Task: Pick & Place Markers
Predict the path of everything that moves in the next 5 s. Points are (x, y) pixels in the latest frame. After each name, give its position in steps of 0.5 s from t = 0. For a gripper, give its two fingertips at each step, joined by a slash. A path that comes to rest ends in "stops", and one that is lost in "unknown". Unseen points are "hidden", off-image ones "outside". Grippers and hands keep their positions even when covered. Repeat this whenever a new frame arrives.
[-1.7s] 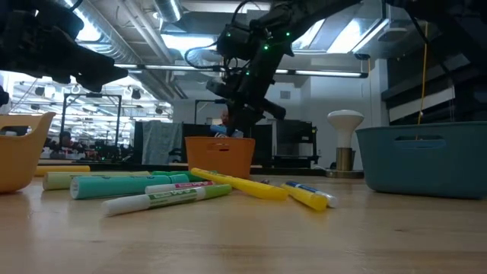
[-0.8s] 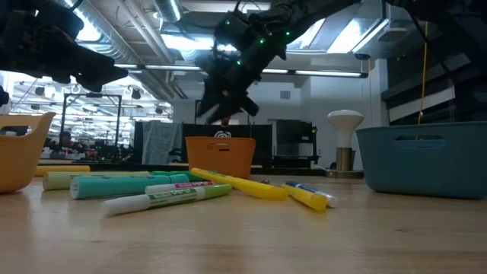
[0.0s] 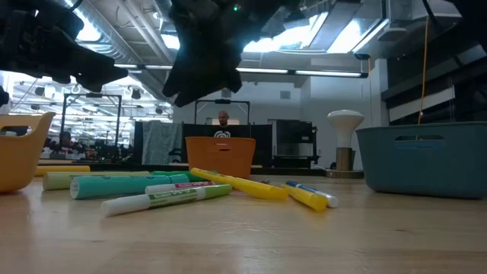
yellow highlighter: (240, 184) (240, 184) (240, 184) (240, 184) (240, 184) (238, 177) (232, 144) (247, 110) (294, 76) (337, 45) (384, 62)
light green Expo marker: (167, 199) (167, 199) (167, 199) (167, 199) (167, 199) (162, 200) (157, 200) stops
thick teal highlighter: (129, 186) (129, 186) (129, 186) (129, 186) (128, 186) (126, 186) (117, 186) (112, 186) stops
robot's right gripper: (166, 96)/(177, 104) (187, 121)/(204, 127) (210, 177)/(228, 175) (213, 188)/(231, 185) (222, 189)/(227, 189) (222, 192)/(225, 192) (211, 173)/(215, 173) (217, 102)/(219, 104) (273, 80)/(275, 82) (307, 32)/(309, 33) (365, 67)/(367, 68)

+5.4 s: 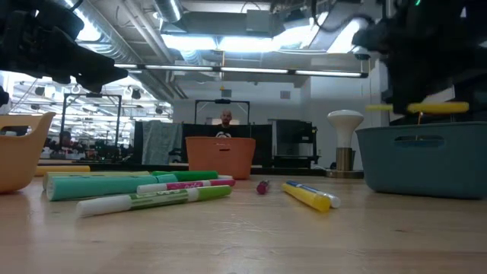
yellow highlighter: (419, 108) (429, 117) (426, 139) hidden hidden hidden hidden hidden hidden hidden hidden
yellow highlighter: (307, 197) (307, 197) (307, 197) (307, 197) (307, 197) (307, 197) (307, 197) (307, 197) (307, 197) (285, 198) (280, 197)
blue Expo marker: (314, 193) (314, 193) (314, 193) (314, 193) (314, 193) (314, 193) (314, 193) (314, 193) (314, 193) (299, 193) (303, 193)
maroon-capped marker: (263, 186) (263, 186) (263, 186) (263, 186) (263, 186) (263, 186) (263, 186) (263, 186) (263, 186) (260, 186) (248, 185)
robot's right gripper: (399, 117)/(403, 118) (417, 127)/(422, 127) (415, 130)/(428, 128) (401, 131)/(421, 129) (329, 91)/(348, 99) (218, 6)/(228, 35) (194, 58)/(215, 92) (256, 138)/(284, 148) (280, 171)/(308, 176) (281, 186)/(309, 190) (244, 175)/(272, 184)

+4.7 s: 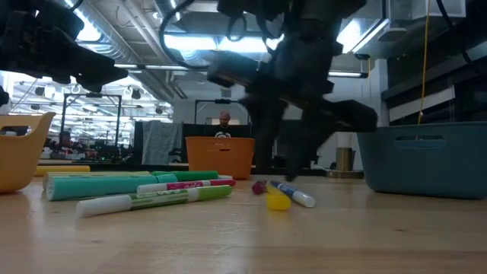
yellow highlighter: (276, 198) (282, 196) (289, 195) (284, 191) (248, 154) (238, 89) (284, 52) (298, 49) (335, 59) hidden hidden
blue Expo marker: (292, 193) (311, 193) (330, 193) (342, 192) (356, 190) (364, 190) stops
maroon-capped marker: (259, 186) (240, 185) (221, 183) (214, 183) (207, 182) stops
robot's right gripper: (259, 175)/(287, 182) (253, 201)/(282, 208) (278, 214)/(291, 215) (285, 205)/(288, 203) (230, 157)/(233, 157) (213, 77)/(217, 78) (272, 57)/(276, 58) (273, 53)/(276, 53) (344, 70)/(346, 70) (411, 89)/(412, 89) (402, 100)/(403, 100)

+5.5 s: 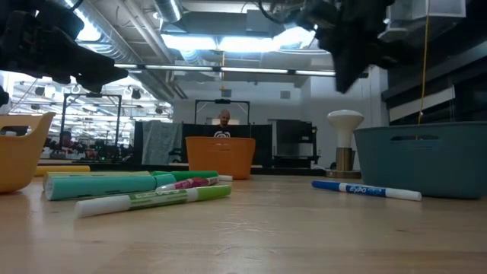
teal plastic basket: (428, 160) (428, 160) (428, 160) (440, 161) (453, 161) stops
robot's right gripper: (336, 94)/(339, 95) (298, 83)/(301, 85) (303, 133)/(310, 136) (314, 160)/(334, 165) (375, 165)/(387, 161) (309, 123)/(319, 123) (276, 110)/(285, 114) (290, 111)/(295, 115) (291, 111)/(295, 115) (286, 117)/(291, 121) (325, 173)/(335, 171)

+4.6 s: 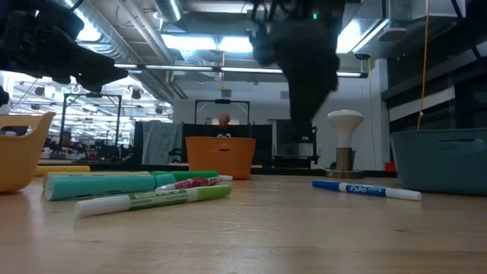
blue Expo marker: (367, 190) (367, 190) (367, 190) (367, 190) (379, 191) (377, 191) (298, 170) (189, 121) (137, 64) (118, 39) (112, 49)
robot's right gripper: (295, 132)/(301, 134) (325, 173)/(335, 171) (324, 173)/(335, 169) (321, 175)/(333, 171) (352, 221)/(362, 218) (352, 219)/(355, 218) (271, 166)/(274, 166) (168, 104)/(172, 108) (124, 29)/(127, 34) outside/(111, 4) (104, 23)/(107, 27)

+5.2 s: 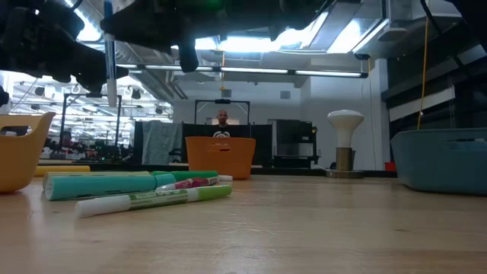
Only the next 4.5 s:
blue Expo marker: (110, 53) (119, 62) (127, 72) (132, 63) (131, 51) (132, 47) (132, 50) (124, 58) (65, 14) hidden
robot's left gripper: (127, 72)/(115, 62) (127, 70)/(116, 55) (131, 71)/(124, 57) (127, 66)/(115, 50) (136, 71)/(128, 59) (145, 66)/(140, 54) (142, 61)/(141, 59) (132, 66)/(130, 63) (55, 28)/(52, 23) outside
robot's right gripper: (104, 25)/(107, 30) (105, 24)/(108, 28) (122, 54)/(125, 57) (130, 41)/(132, 43) (131, 31)/(133, 33) (133, 26)/(135, 28) (133, 31)/(136, 34) (125, 41)/(133, 57) (136, 74)/(144, 92) (138, 79)/(146, 96)

